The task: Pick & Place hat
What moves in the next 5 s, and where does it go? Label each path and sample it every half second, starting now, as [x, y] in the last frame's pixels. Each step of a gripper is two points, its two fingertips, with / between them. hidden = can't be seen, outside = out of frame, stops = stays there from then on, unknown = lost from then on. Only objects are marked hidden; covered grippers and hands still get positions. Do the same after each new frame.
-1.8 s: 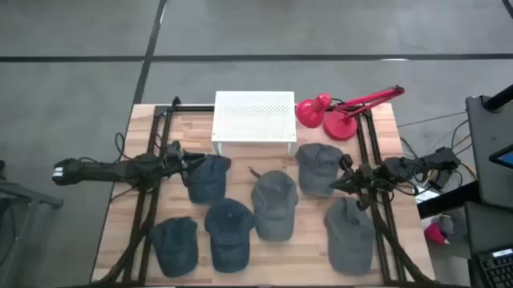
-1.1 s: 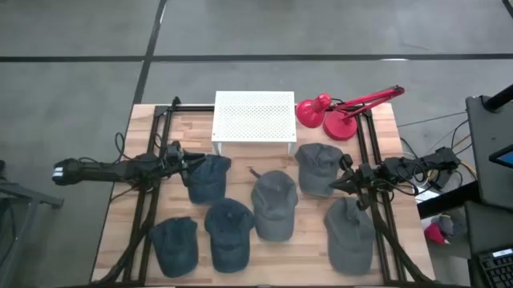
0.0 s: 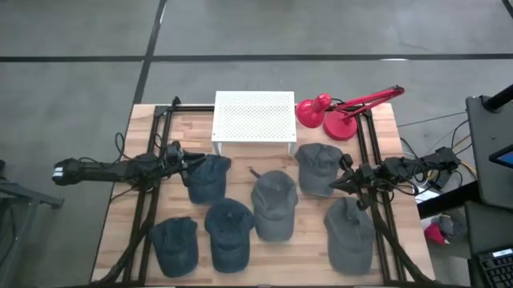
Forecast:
robot's right gripper: [330, 186]/[330, 186] [331, 185]/[331, 185] [329, 171]/[329, 171] [328, 172]/[328, 172] [332, 175]/[332, 175] [328, 172]/[333, 170] [323, 166]/[336, 167] [316, 167]/[332, 166] [316, 170]/[332, 169] [321, 174]/[328, 173] [325, 169]/[325, 169]

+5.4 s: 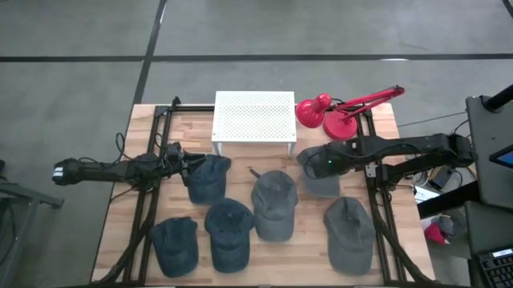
gray baseball cap: [321, 171] [304, 166] [288, 146] [279, 124] [279, 114] [279, 112] [278, 113] [280, 113] [280, 113] [278, 113] [275, 113]
robot's right gripper: [327, 172]/[327, 172] [309, 173]/[309, 173] [288, 147]/[288, 147] [292, 123]/[292, 123] [286, 110]/[286, 110] [284, 111]/[285, 111] [286, 109]/[286, 109] [286, 110]/[287, 110] [284, 109]/[289, 109] stops

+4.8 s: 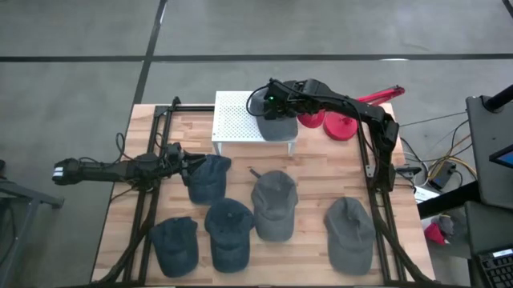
robot's right gripper: [281, 110]/[288, 110] [274, 110]/[280, 109] [249, 106]/[250, 105] [257, 106]/[258, 105] [266, 105]/[267, 105] [268, 102]/[269, 102] [271, 99]/[272, 98] [281, 123]/[283, 123] [280, 155]/[281, 154] [299, 186]/[300, 185] [329, 201]/[330, 201]

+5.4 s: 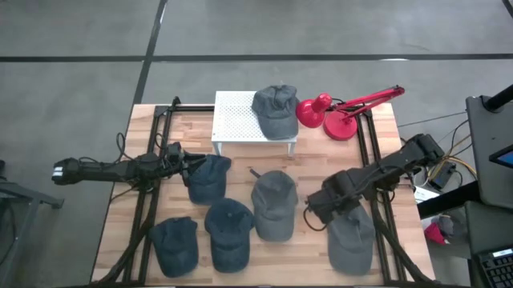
gray baseball cap: [350, 235] [350, 235] [350, 235] [350, 235] [349, 235] [349, 235] [347, 236] [337, 235] [317, 216] [301, 178] [292, 132]
robot's right gripper: [345, 211]/[346, 210] [351, 221]/[352, 221] [351, 234]/[360, 230] [350, 241]/[362, 239] [348, 238]/[360, 237] [347, 236]/[357, 235] [352, 236]/[352, 236] [347, 238]/[347, 238] [328, 216]/[328, 216] [313, 177]/[313, 177] [306, 126]/[306, 126]

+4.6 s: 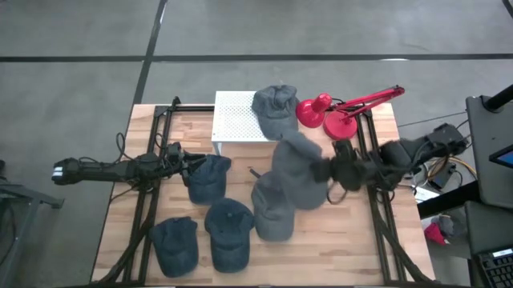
gray baseball cap: [300, 170] [290, 122] [274, 101] [273, 99] [277, 102] [281, 103] stops
robot's right gripper: [311, 167]/[312, 167] [304, 118]/[305, 118] [281, 97]/[281, 97] [281, 95]/[281, 95] [283, 96]/[283, 96] [286, 97]/[287, 97] [287, 101]/[287, 101] [284, 101]/[288, 102] [287, 97]/[292, 100] [294, 140]/[298, 140] [299, 190]/[304, 187]

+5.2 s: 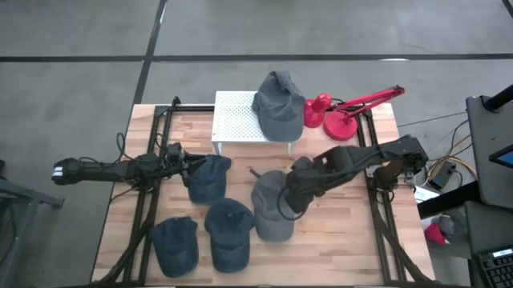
robot's right gripper: [301, 196]/[307, 192] [293, 208]/[302, 202] [285, 206]/[297, 202] [284, 203]/[298, 199] [276, 204]/[289, 203] [281, 205]/[294, 204] [292, 205]/[296, 204] [297, 208]/[297, 208] [303, 201]/[303, 201] [301, 195]/[301, 195] [280, 172]/[280, 172]

